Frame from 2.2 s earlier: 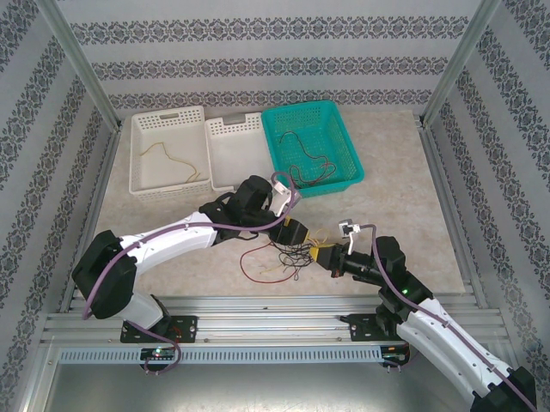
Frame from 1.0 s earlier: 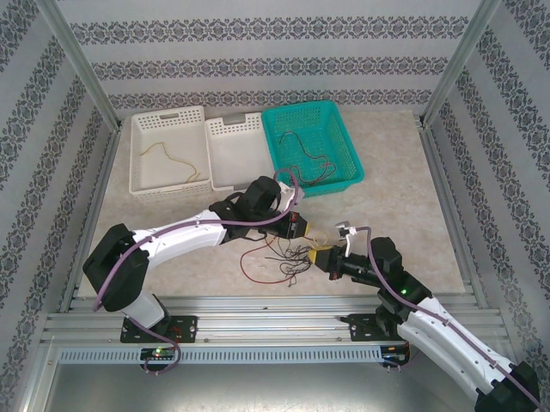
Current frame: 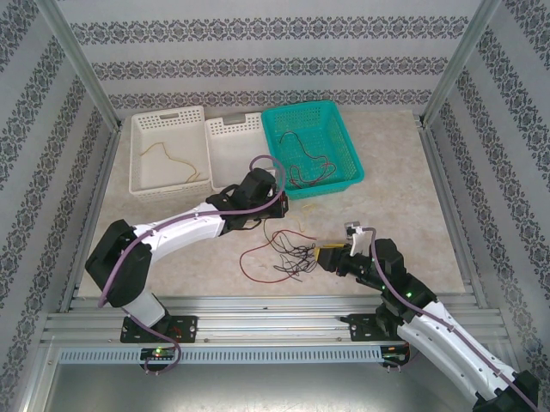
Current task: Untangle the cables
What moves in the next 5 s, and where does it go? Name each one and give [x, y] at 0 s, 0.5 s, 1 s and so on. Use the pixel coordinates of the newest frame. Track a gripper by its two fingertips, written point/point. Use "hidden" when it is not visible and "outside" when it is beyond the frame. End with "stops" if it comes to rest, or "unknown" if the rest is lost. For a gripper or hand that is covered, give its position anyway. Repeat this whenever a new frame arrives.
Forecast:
yellow cable: [301, 215] [277, 170] [245, 145] [201, 140] [177, 154] [173, 170] [170, 172] [167, 174] stops
black cable: [290, 251] [290, 251] [290, 251] [290, 251] [290, 251] [289, 251] [286, 249] [284, 247] [281, 247] [277, 248] [273, 250]
black cable: [298, 257] [298, 257] [298, 257] [298, 257] [298, 257] [297, 256] [295, 254] [293, 251] [290, 249] [286, 249] [282, 248]
robot's left gripper: [285, 203]/[285, 203] [270, 166]/[270, 166] [232, 133]/[232, 133] [175, 128]/[175, 128] [162, 149]/[162, 149] [165, 164]/[166, 163] [158, 164]/[170, 151] [169, 163]/[186, 148] [228, 224]/[248, 219] [262, 241]/[276, 241] [265, 245]/[275, 245]
robot's right gripper: [315, 250]/[323, 248] [316, 257]/[324, 258] [313, 257]/[321, 257] [313, 258]/[321, 258] [313, 263]/[318, 263] [310, 268]/[314, 268] [310, 265]/[311, 265] [307, 255]/[307, 255] [290, 241]/[290, 241] [283, 237]/[283, 237] [282, 237]/[282, 237]

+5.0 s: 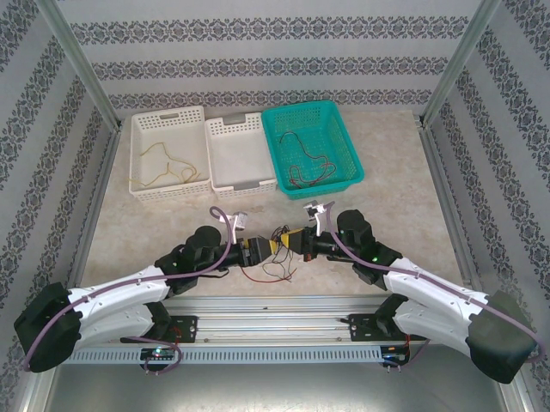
black cable: [273, 250] [272, 250] [270, 248] [258, 244] [244, 240] [229, 238] [213, 236] [226, 236] [240, 235] [245, 234] [245, 233]
black cable: [282, 248] [281, 249] [280, 248] [279, 245] [293, 239] [310, 243] [327, 249] [320, 250] [313, 250] stops
red cable: [268, 260] [268, 260] [267, 259] [266, 256] [269, 248] [280, 248] [293, 251] [289, 250] [286, 248] stops
robot's left gripper: [265, 245]/[275, 245] [265, 247]/[273, 247] [270, 246]/[270, 246] [245, 240]/[245, 240] [217, 236]/[218, 236] [184, 228]/[184, 228] [160, 219]/[160, 219] [177, 221]/[177, 221] [230, 216]/[230, 216] [245, 212]/[245, 212] [246, 212]/[246, 212]
robot's right gripper: [282, 237]/[282, 237] [280, 238]/[280, 238] [278, 240]/[278, 240] [294, 235]/[294, 235] [328, 224]/[328, 224] [354, 224]/[354, 224] [372, 220]/[372, 220] [358, 218]/[358, 218] [308, 227]/[320, 228] [272, 246]/[283, 239] [240, 274]/[251, 256]

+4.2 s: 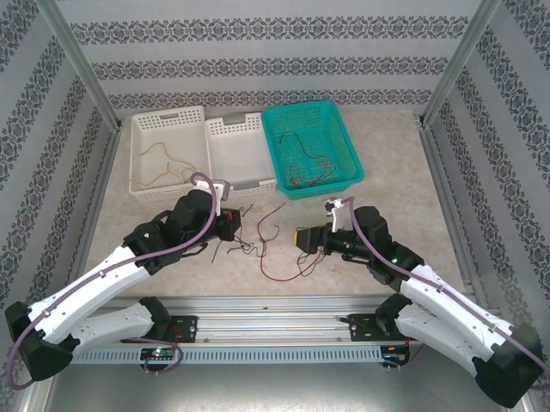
robot's right gripper: [293, 235]/[305, 231] [261, 255]/[273, 247] [229, 277]/[241, 255] [229, 265]/[242, 242] [236, 248]/[249, 229] [251, 230]/[259, 223] [257, 233]/[266, 226] [247, 256]/[257, 247] [225, 266]/[237, 258] [219, 252]/[231, 245] [235, 238]/[249, 234]

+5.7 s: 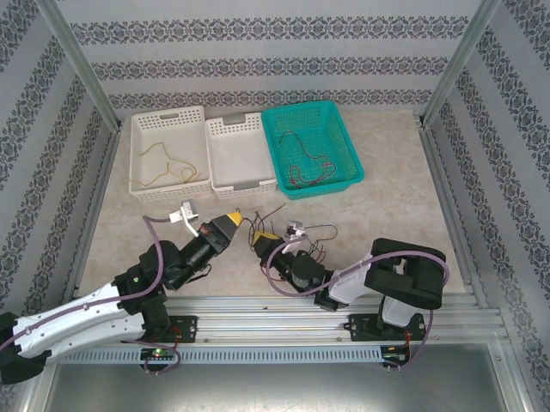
black cable: [258, 231] [236, 228] [215, 225] [194, 232] [209, 233] [220, 205] [232, 176] [235, 154] [254, 180] [249, 194] [230, 185]
black cable: [315, 245] [318, 241] [322, 237] [321, 241] [321, 243] [320, 244] [320, 245] [319, 245] [307, 250] [300, 252] [296, 250]
red cable: [284, 248] [284, 248] [284, 248] [280, 251] [280, 251] [280, 251] [280, 251] [281, 250] [272, 255] [267, 257] [267, 257]
robot's left gripper: [239, 215]/[239, 215] [193, 209]/[193, 209] [147, 206]/[147, 206] [128, 203]/[128, 203] [163, 192]/[163, 192] [183, 149]/[183, 149] [203, 74]/[203, 74] [202, 34]/[202, 34] [249, 79]/[249, 79] [240, 116]/[240, 116] [210, 112]/[211, 112]
robot's right gripper: [256, 233]/[259, 232] [293, 234]/[293, 234] [345, 226]/[345, 226] [348, 233]/[348, 233] [347, 237]/[348, 237] [347, 241]/[347, 241] [345, 244]/[345, 244] [343, 245]/[343, 245] [318, 247]/[318, 247] [298, 252]/[298, 252] [300, 251]/[300, 251]

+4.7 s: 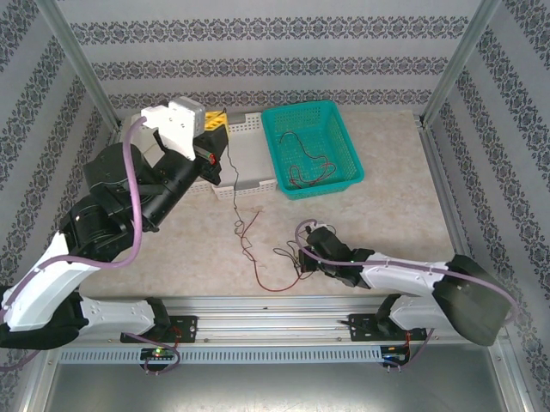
black cable: [237, 192] [217, 176] [181, 148] [229, 113] [257, 93] [258, 97] [259, 101] [233, 105] [225, 113] [244, 131] [242, 152]
black cable: [301, 251] [293, 249] [290, 244] stops
robot's left gripper: [225, 116]/[225, 116] [197, 107]/[197, 107] [125, 51]/[126, 51] [219, 31]/[219, 31] [203, 6]/[203, 6] [214, 6]/[215, 6] [200, 1]/[201, 1] [205, 5]/[205, 5] [211, 20]/[211, 20] [224, 59]/[224, 59] [238, 100]/[238, 100]
robot's right gripper: [302, 254]/[302, 254] [299, 246]/[299, 246] [295, 240]/[295, 240] [294, 239]/[295, 239] [294, 239]/[294, 239] [294, 239]/[294, 239] [293, 238]/[293, 238] [293, 238]/[293, 238] [290, 236]/[290, 236] [290, 235]/[290, 236] [298, 238]/[298, 238]

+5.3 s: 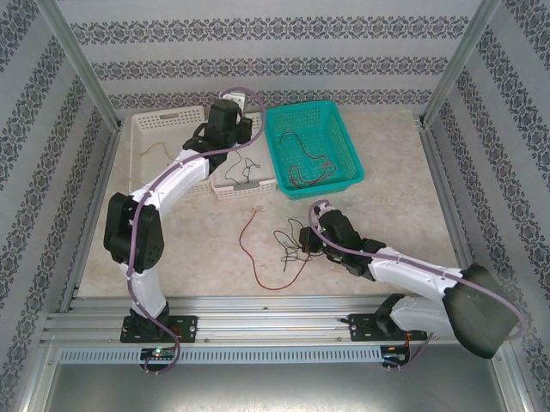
black cable: [293, 243] [294, 234] [291, 225] [287, 210] [284, 209] [280, 209] [277, 207] [276, 207] [274, 207] stops
red cable: [268, 256] [267, 255] [262, 253] [260, 247] [260, 245] stops
robot's left gripper: [240, 120]/[240, 120] [246, 138]/[248, 138] [240, 145]/[255, 147] [231, 142]/[249, 141] [247, 193]/[256, 186] [266, 210]/[271, 204] [262, 225]/[269, 221] [261, 223]/[268, 217] [265, 222]/[270, 218] stops
robot's right gripper: [301, 233]/[302, 233] [305, 220]/[306, 220] [310, 207]/[310, 207] [305, 184]/[305, 184] [289, 182]/[290, 182] [291, 181]/[291, 181] [294, 180]/[294, 180] [291, 183]/[291, 183] [289, 184]/[289, 184] [286, 187]/[286, 187] [285, 189]/[285, 189]

